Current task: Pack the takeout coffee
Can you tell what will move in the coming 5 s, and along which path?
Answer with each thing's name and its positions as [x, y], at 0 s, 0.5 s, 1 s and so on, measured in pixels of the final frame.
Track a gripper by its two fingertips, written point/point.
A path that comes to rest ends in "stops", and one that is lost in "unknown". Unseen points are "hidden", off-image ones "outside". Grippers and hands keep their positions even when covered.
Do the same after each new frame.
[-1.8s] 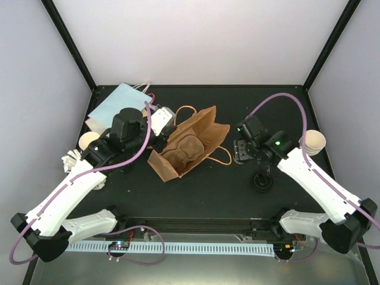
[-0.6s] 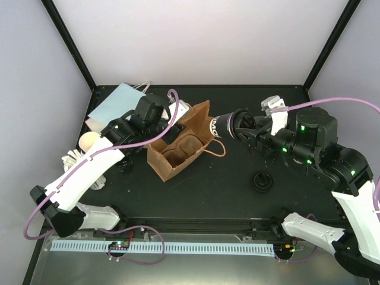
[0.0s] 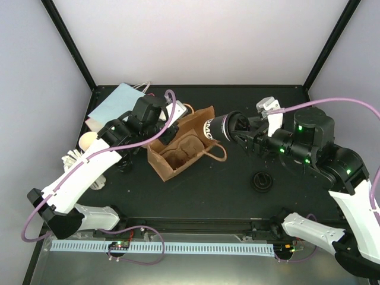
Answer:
brown paper bag: [183, 144] [190, 145] [195, 144] [198, 150] [201, 163] [200, 172] [202, 170] [204, 168] [203, 172] stops
brown pulp cup carrier: [182, 152] [184, 147] [189, 145] [194, 148] [199, 154] [200, 158] [202, 156] [202, 155] [203, 159] [204, 160] hidden
black lidded coffee cup: [226, 127] [221, 132] [220, 139] [216, 155] [210, 176] [207, 181] [207, 178] [205, 176] [205, 176] [208, 172] [211, 169]
left gripper: [175, 135]/[172, 138] [179, 132]/[176, 135] [186, 129]/[183, 132] [191, 134]/[188, 137] [193, 145]/[191, 148] [193, 154]/[191, 156] [194, 151]/[192, 154] [195, 156]/[193, 159] [194, 161]/[192, 164] stops
right gripper: [232, 116]/[230, 135] [229, 121]/[228, 140] [228, 129]/[227, 148] [221, 145]/[219, 164] [210, 168]/[207, 185] [210, 172]/[203, 188] [211, 169]/[200, 184] [212, 169]/[198, 182] [213, 170]/[197, 182] [216, 166]/[200, 178] [219, 163]/[203, 175]

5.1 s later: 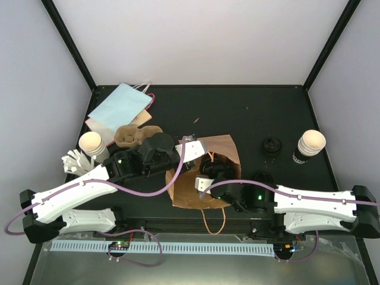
brown paper bag: [204, 172] [204, 174] [202, 173] [203, 174] [204, 174] [204, 173] [204, 174] [204, 177] [204, 180] [204, 181] [206, 173]
left gripper: [196, 163]/[194, 166] [196, 163]/[194, 166] [198, 162]/[196, 165] [199, 162]/[196, 165] [199, 163]/[197, 166] [200, 164]/[197, 167] [200, 164]/[198, 167] [201, 163]/[198, 166] [201, 162]/[199, 165] [200, 157]/[198, 160] [199, 147]/[197, 150]
right gripper: [220, 163]/[204, 175] [216, 165]/[200, 177] [214, 162]/[198, 174] [214, 161]/[198, 173] [213, 160]/[197, 171] [211, 159]/[195, 170] [209, 158]/[193, 169] [206, 159]/[190, 169] [203, 159]/[187, 170] [201, 158]/[185, 168] [199, 155]/[185, 165]

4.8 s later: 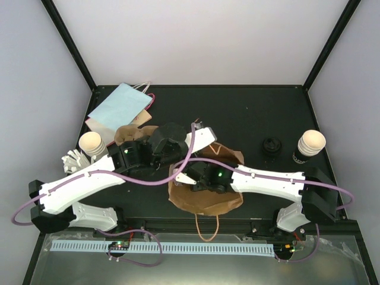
brown paper bag: [205, 179] [207, 162] [207, 148] stops
left gripper: [201, 151]/[199, 154] [196, 138]/[193, 141] [184, 132]/[177, 143] [157, 120]/[149, 144] [154, 131]/[148, 152] [154, 137]/[149, 156] [156, 138]/[151, 156] [158, 138]/[152, 157] [159, 139]/[152, 158] [161, 140]/[153, 158] [166, 132]/[158, 151]
right gripper: [200, 157]/[185, 167] [198, 150]/[186, 163] [197, 145]/[188, 159] [199, 145]/[190, 159] [200, 146]/[191, 160] [201, 145]/[191, 160] [201, 145]/[191, 159] [199, 146]/[194, 159] [195, 147]/[199, 159] [192, 149]/[204, 158] [189, 141]/[205, 152]

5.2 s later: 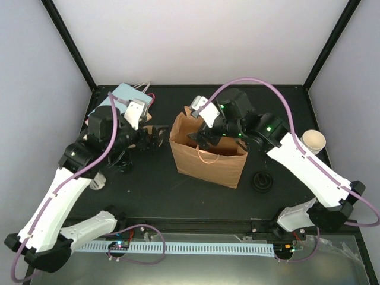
brown paper bag: [208, 149] [209, 148] [210, 148] [210, 148] [210, 149] [211, 149] [209, 141] [202, 117] [194, 103] [191, 102] [189, 101]
left gripper: [168, 127]/[160, 147] [179, 112]/[167, 128] [186, 109]/[173, 122] [195, 106]/[183, 115] [202, 109]/[191, 116] [208, 115]/[199, 119] [203, 108]/[198, 111] [190, 87]/[187, 90] [185, 81]/[181, 85] [181, 80]/[175, 89] [173, 79]/[165, 95]
right gripper: [188, 135]/[204, 148] [206, 123]/[226, 147] [221, 133]/[235, 156] [235, 136]/[242, 160] [238, 136]/[244, 159] [239, 135]/[244, 159] [239, 138]/[242, 160] [242, 133]/[244, 155] [240, 134]/[242, 155] [237, 136]/[239, 157] [231, 140]/[233, 159]

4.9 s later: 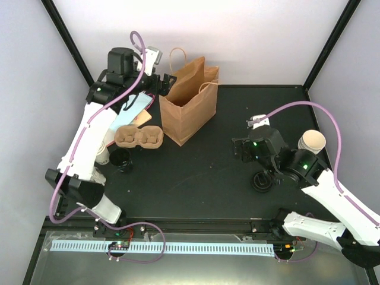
stack of white paper cups: [95, 148] [95, 148] [95, 148] [95, 148] [96, 149] [96, 150] [97, 151] [99, 150] [99, 147] [97, 143] [96, 140]
left gripper: [176, 78]/[167, 94] [161, 98]/[155, 115] [157, 140]/[154, 154] [153, 145]/[151, 159] [141, 144]/[137, 157] [127, 142]/[121, 153] [113, 140]/[105, 149] [110, 138]/[101, 146] [107, 135]/[99, 144] [105, 132]/[96, 142] [103, 130]/[94, 142]
right gripper: [232, 139]/[235, 159] [226, 145]/[228, 163] [226, 152]/[226, 171] [233, 156]/[231, 174] [233, 154]/[231, 172] [231, 151]/[230, 170] [229, 148]/[228, 167] [230, 148]/[229, 167] [232, 149]/[231, 169] [234, 150]/[233, 170] [235, 151]/[234, 171]

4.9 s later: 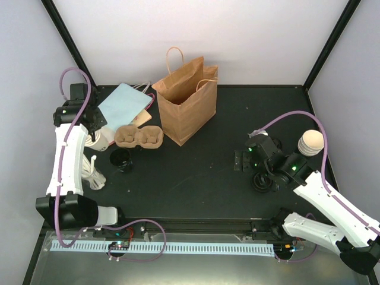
white paper cup: [92, 137] [92, 138] [95, 143] [98, 145] [99, 145] [101, 143] [101, 142] [101, 142] [101, 142] [157, 157] [193, 168]
stack of white paper cups: [96, 140] [96, 141] [99, 146] [100, 149] [102, 149] [103, 147] stops
left gripper: [103, 130]/[94, 141] [103, 132]/[93, 143] [107, 135]/[97, 144] [113, 135]/[105, 144] [115, 135]/[107, 143] [115, 134]/[107, 142] [115, 134]/[106, 143] [113, 137]/[105, 146] [112, 140]/[103, 150] [161, 153]/[155, 165] [202, 163]/[195, 175]
right gripper: [235, 151]/[234, 170] [235, 152]/[234, 172] [236, 152]/[235, 172] [236, 152]/[235, 172] [237, 152]/[235, 172] [237, 153]/[236, 173] [237, 154]/[236, 173] [237, 154]/[235, 173] [236, 154]/[235, 173] [238, 149]/[236, 168] [247, 146]/[244, 163]

